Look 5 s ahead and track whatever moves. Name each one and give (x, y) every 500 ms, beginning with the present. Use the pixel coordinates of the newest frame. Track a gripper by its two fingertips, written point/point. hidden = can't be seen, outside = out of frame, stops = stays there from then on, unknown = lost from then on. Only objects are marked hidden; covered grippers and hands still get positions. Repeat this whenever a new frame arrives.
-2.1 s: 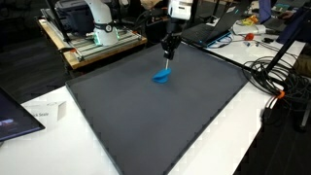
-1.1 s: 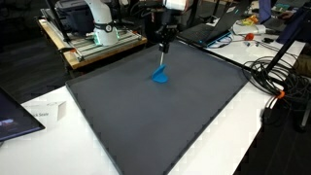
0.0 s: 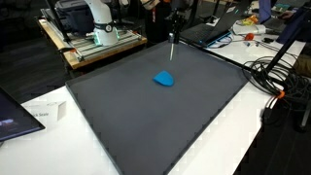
white stick with black handle: (172, 49) (181, 50) (185, 56) (185, 57) (184, 56) (186, 60) (187, 65) (188, 69) (188, 71) (185, 72) (183, 73)
gripper: (173, 43)/(174, 42) (183, 43)/(184, 43) (186, 51)/(187, 51) (186, 51)/(188, 51) (186, 51)/(187, 52) (189, 54)/(190, 55) (189, 61)/(190, 62) (190, 65)/(191, 67) (192, 66)/(192, 67) (188, 68)/(189, 69) (185, 70)/(186, 70)

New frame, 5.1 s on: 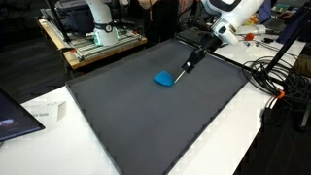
white stick with black handle: (183, 73) (183, 73) (181, 76) (177, 79) (172, 78) (170, 77) (168, 75) (162, 74) hidden hidden hidden
gripper: (185, 70)/(186, 70) (185, 69)/(186, 69) (182, 73)/(184, 72) (178, 77)/(179, 76) (171, 76)/(173, 75) (170, 75)/(171, 73) (169, 74)/(170, 73) (161, 73)/(163, 71) (159, 76)/(160, 74) (158, 80)/(160, 78) (159, 81)/(160, 79)

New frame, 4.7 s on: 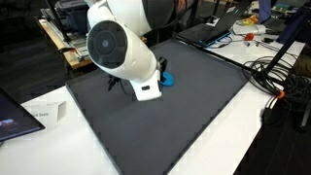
white stick with black handle: hidden (162, 79) (164, 77) (164, 77) (164, 77) (166, 77) (167, 78) (170, 76) (173, 73) (175, 71) (176, 71)
gripper: (159, 80)/(160, 78) (160, 80)/(161, 78) (161, 79)/(162, 76) (160, 80)/(161, 78) (159, 80)/(160, 77) (162, 78)/(163, 76) (163, 80)/(163, 78) (166, 77)/(167, 75) (168, 72)/(170, 70) (171, 69)/(172, 67) (174, 67)/(176, 66)

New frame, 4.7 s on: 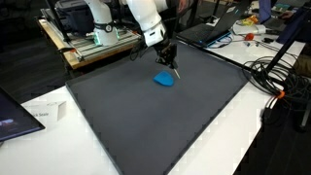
white stick with black handle: (176, 71) (176, 71) (176, 71) (175, 70) (173, 69) (175, 66) (175, 62) (172, 61) (166, 64) (163, 68) (163, 71)
gripper: (173, 68)/(174, 67) (173, 68)/(175, 67) (173, 68)/(175, 67) (173, 67)/(175, 66) (172, 65)/(173, 64) (172, 63)/(173, 62) (176, 58)/(177, 57) (172, 56)/(174, 56) (166, 60)/(167, 60) (162, 66)/(164, 65) (163, 69)/(165, 68)

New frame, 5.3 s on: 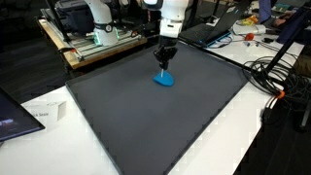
white stick with black handle: (163, 70) (164, 63) (163, 59) (163, 59) (165, 60) (168, 63) (170, 66) (172, 71) (174, 77) (172, 83) (167, 85)
gripper: (162, 68)/(164, 67) (163, 59)/(165, 59) (162, 54)/(164, 54) (162, 54)/(164, 54) (166, 53)/(167, 53) (168, 57)/(170, 57) (172, 62)/(174, 63) (176, 65)/(178, 66) (177, 73)/(179, 73) (173, 80)/(175, 80) (167, 84)/(169, 84)

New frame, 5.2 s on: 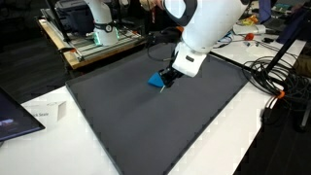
white stick with black handle: (165, 86) (163, 84) (160, 86) hidden (157, 97) (153, 90) (151, 82) (149, 75) (152, 70) (154, 64) (156, 60)
gripper: (164, 84)/(167, 83) (163, 82)/(165, 81) (158, 85)/(160, 83) (156, 91)/(159, 90) (155, 97)/(157, 95) (150, 90)/(152, 89) (146, 80)/(148, 78) (145, 72)/(147, 70) (148, 67)/(150, 66) (152, 60)/(154, 59) (155, 51)/(158, 51)

